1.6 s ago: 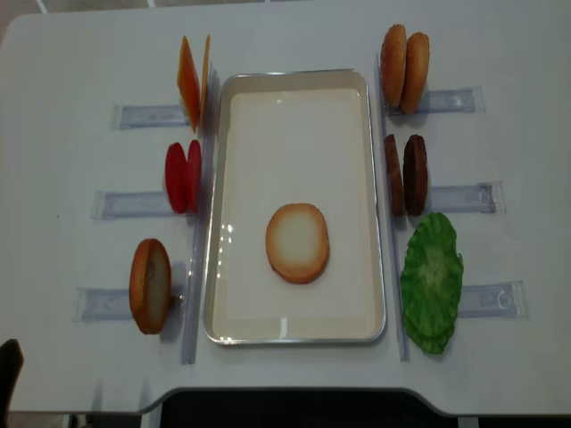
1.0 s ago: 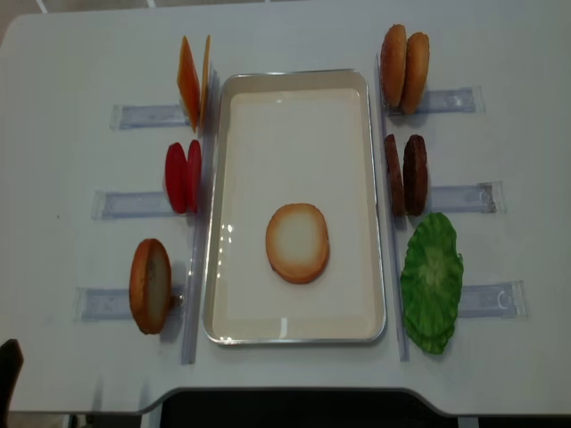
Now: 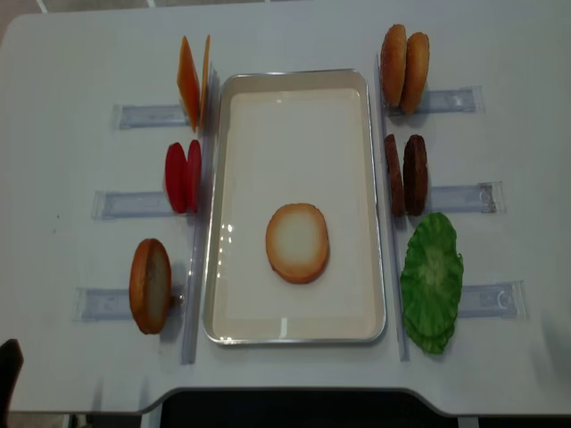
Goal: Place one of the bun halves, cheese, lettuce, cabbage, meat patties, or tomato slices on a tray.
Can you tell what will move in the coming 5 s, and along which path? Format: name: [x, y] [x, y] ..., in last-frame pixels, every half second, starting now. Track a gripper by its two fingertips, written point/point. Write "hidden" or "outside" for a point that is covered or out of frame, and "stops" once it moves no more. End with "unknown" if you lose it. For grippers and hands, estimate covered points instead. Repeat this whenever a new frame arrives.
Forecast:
green lettuce leaf: [432, 276] [432, 276] [432, 276] [432, 276] [432, 276] [432, 276] [432, 276] [431, 276] [430, 269] [431, 254] [366, 199]
right gripper: outside outside outside [473, 240]/[520, 247] [434, 242]/[478, 246] [428, 245]/[473, 248] [426, 250]/[470, 253] [430, 259]/[467, 261] [435, 255]/[458, 257] [440, 236]/[451, 238] [378, 185]/[386, 186]

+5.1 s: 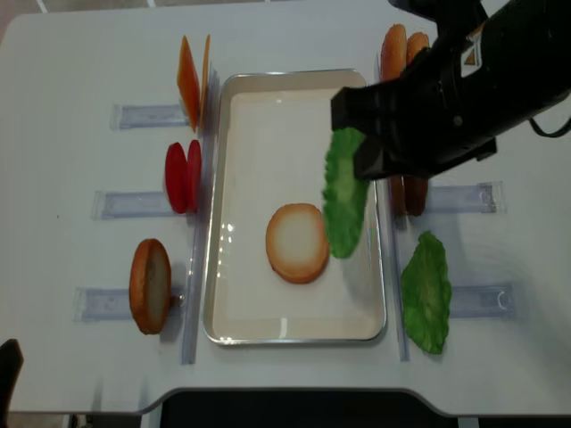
green lettuce leaf: [345, 191] [316, 199] [287, 207] [264, 216] [269, 228] [281, 234] [290, 235] [297, 235] [302, 235] stops
right gripper: [359, 177]/[367, 178] [326, 185]/[334, 186] [294, 193]/[302, 194] [269, 202]/[277, 203] [277, 213]/[285, 213] [296, 217]/[305, 216] [307, 216]/[325, 215] [304, 217]/[349, 212] [313, 194]/[374, 184] [363, 128]/[428, 122] [459, 67]/[522, 68]

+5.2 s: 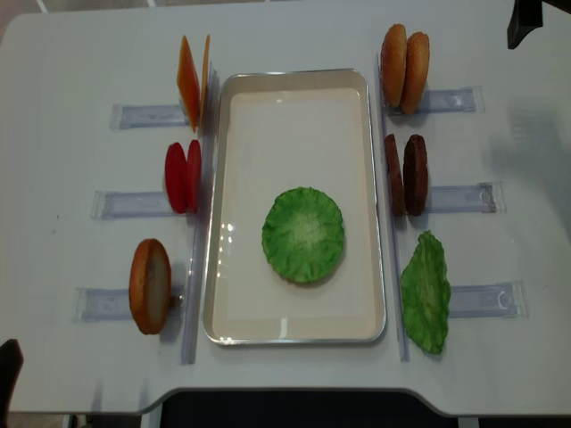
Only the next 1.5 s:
right gripper: [512, 47]/[569, 51] [551, 83]/[569, 89] outside outside

